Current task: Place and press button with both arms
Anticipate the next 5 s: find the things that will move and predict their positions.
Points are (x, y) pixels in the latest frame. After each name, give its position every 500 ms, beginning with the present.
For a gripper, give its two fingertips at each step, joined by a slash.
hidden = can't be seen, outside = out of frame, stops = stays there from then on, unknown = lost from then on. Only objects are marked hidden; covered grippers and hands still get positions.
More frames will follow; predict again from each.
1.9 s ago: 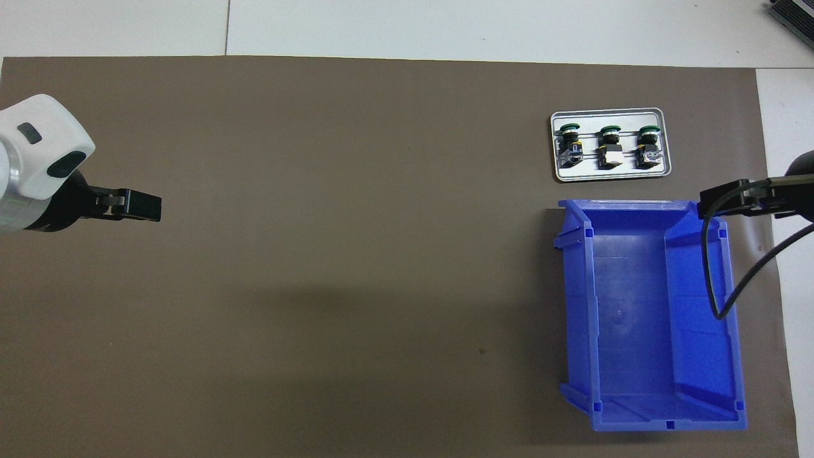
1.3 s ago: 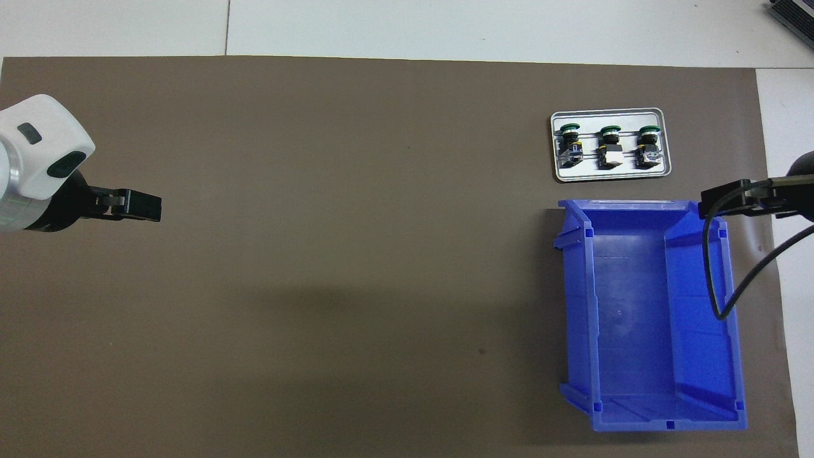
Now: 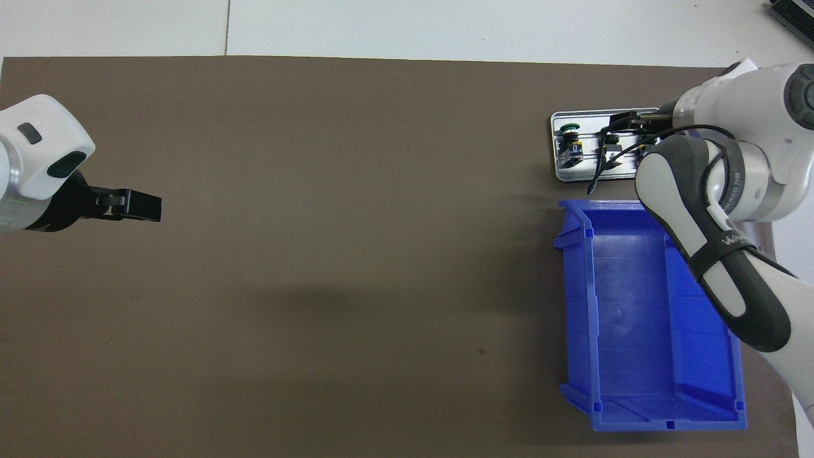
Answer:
green push button: (610, 146) (610, 146) (611, 145) (616, 131) (623, 112) (538, 118) hidden (380, 232) stops
robot's right gripper: (652, 130)/(607, 127) (632, 138)/(592, 136) (622, 146)/(592, 144) (620, 136)/(601, 134) (616, 110)/(600, 95) (517, 142)/(508, 119) (404, 217)/(399, 195) (377, 236)/(373, 216) (385, 246)/(381, 221) (401, 237)/(389, 193) (515, 193)/(486, 145)

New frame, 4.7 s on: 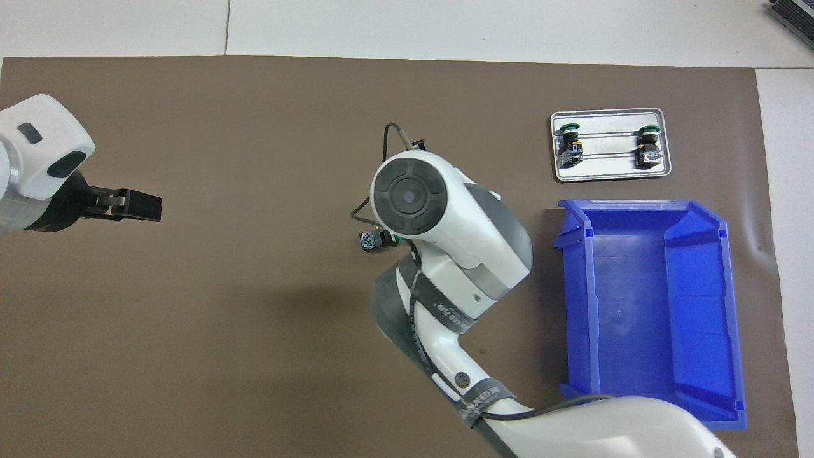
robot's left gripper: (153, 211)/(86, 209) (153, 211)/(86, 209) (155, 211)/(88, 209) (212, 222)/(146, 211) (308, 218)/(250, 193) (370, 236)/(336, 193) (383, 250)/(363, 203) (400, 257)/(384, 214) stops
robot's right gripper: (450, 210)/(431, 161) (573, 176)/(536, 129) (717, 158)/(665, 118) (800, 173)/(731, 153) (786, 181)/(716, 168) (782, 189)/(712, 179) (782, 193)/(711, 184) stops

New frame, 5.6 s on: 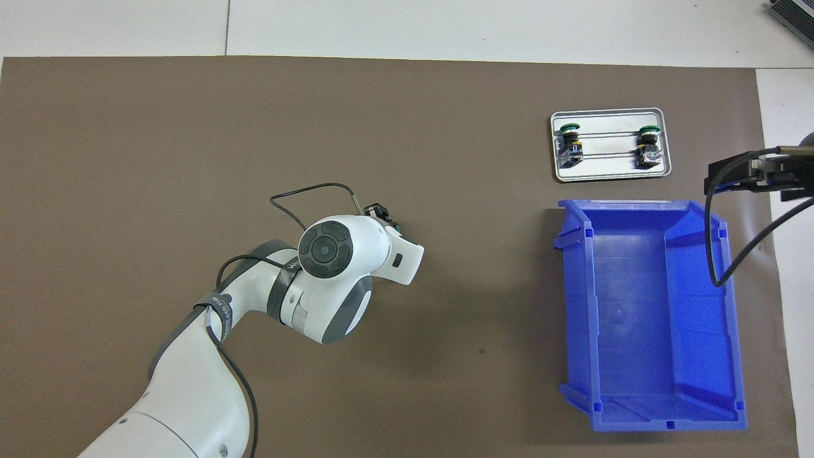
green push button: hidden hidden hidden hidden hidden (383, 203) (347, 193) (333, 194) (329, 211) (332, 226) (348, 227)
robot's left gripper: (403, 252)/(391, 222) (401, 244)/(394, 227) (398, 236)/(391, 219) (399, 226)/(390, 209) (405, 211)/(394, 196) (402, 188)/(390, 174) (371, 190)/(360, 176) (347, 189)/(339, 174) (342, 215)/(336, 199) (346, 231)/(339, 215) (361, 228)/(353, 213)
robot's right gripper: (783, 191)/(711, 186) (784, 191)/(711, 186) (781, 192)/(709, 187) (782, 192)/(710, 187) (765, 193)/(693, 185) (754, 194)/(682, 185) (763, 190)/(691, 185) stops

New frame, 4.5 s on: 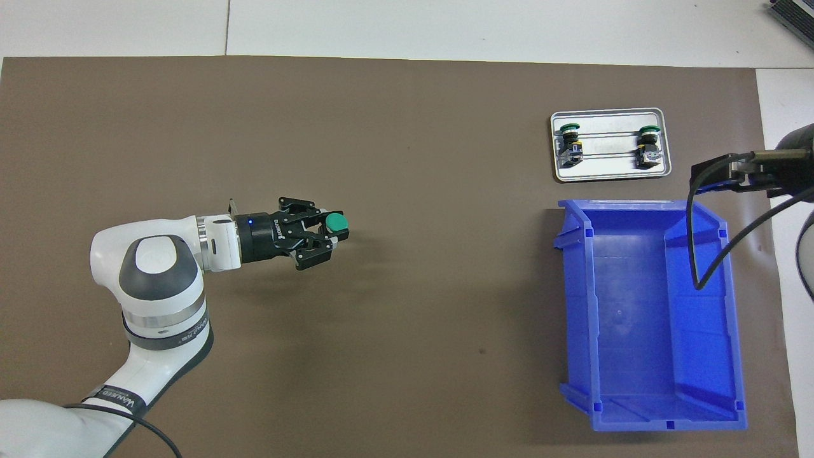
green push button: (332, 226) (349, 227) (378, 222) (382, 211) (386, 199) (389, 196) (396, 197) (397, 197) (392, 192) stops
robot's left gripper: (346, 230)/(340, 214) (362, 228)/(354, 213) (392, 219)/(383, 206) (395, 200)/(386, 188) (401, 192)/(391, 180) (407, 192)/(397, 179) (412, 195)/(402, 181) (405, 186)/(395, 171) (403, 189)/(394, 173) (404, 189)/(396, 172) (400, 195)/(393, 178)

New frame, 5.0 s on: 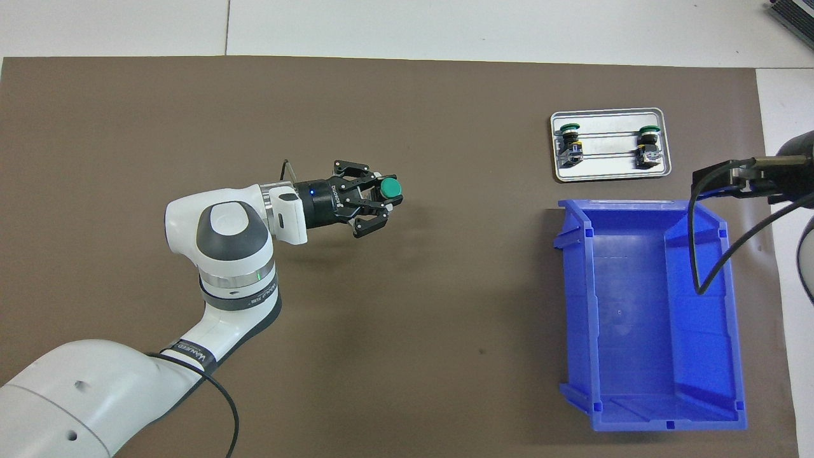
green push button: (387, 193) (389, 207) (401, 219) (399, 221) (399, 221) (399, 220) (400, 220) (400, 219) (398, 216) (399, 225) (399, 225)
robot's left gripper: (400, 198)/(393, 180) (404, 217)/(401, 199) (412, 222)/(408, 203) (411, 224)/(408, 205) (410, 224)/(407, 205) (410, 223)/(407, 204) (410, 223)/(407, 204) (410, 223)/(406, 204) (396, 241)/(388, 205) (395, 246)/(387, 204) (374, 227)/(367, 184)

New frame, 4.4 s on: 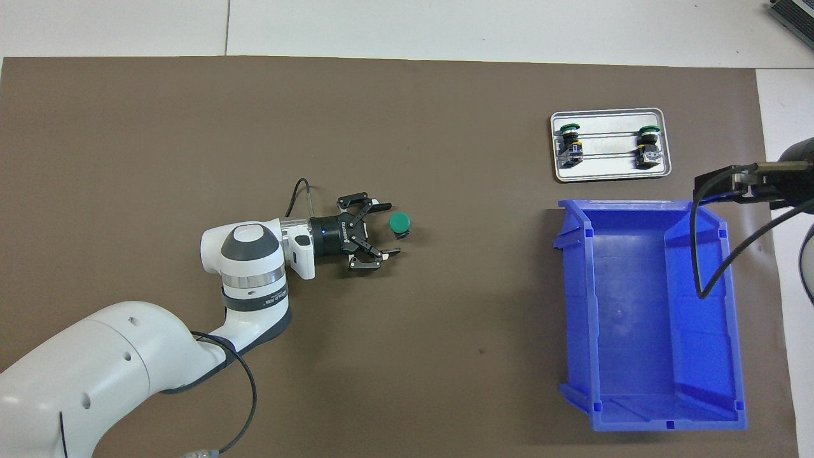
robot's left gripper: (396, 245)/(387, 204) (379, 233)/(372, 191) (373, 211)/(364, 164) (395, 201)/(378, 153) (427, 200)/(399, 154) (391, 226)/(367, 170) (375, 248)/(325, 217) (386, 240)/(356, 236) (380, 218)/(380, 218) (400, 219)/(400, 219) (398, 214)/(397, 214)
robot's right gripper: (772, 199)/(700, 197) (772, 200)/(700, 197) (772, 200)/(700, 197) (772, 200)/(700, 197) (772, 200)/(700, 197) (772, 200)/(699, 197) (698, 190)/(632, 196) (535, 209)/(480, 223) (531, 211)/(477, 226) (574, 202)/(518, 214) (584, 202)/(528, 213)

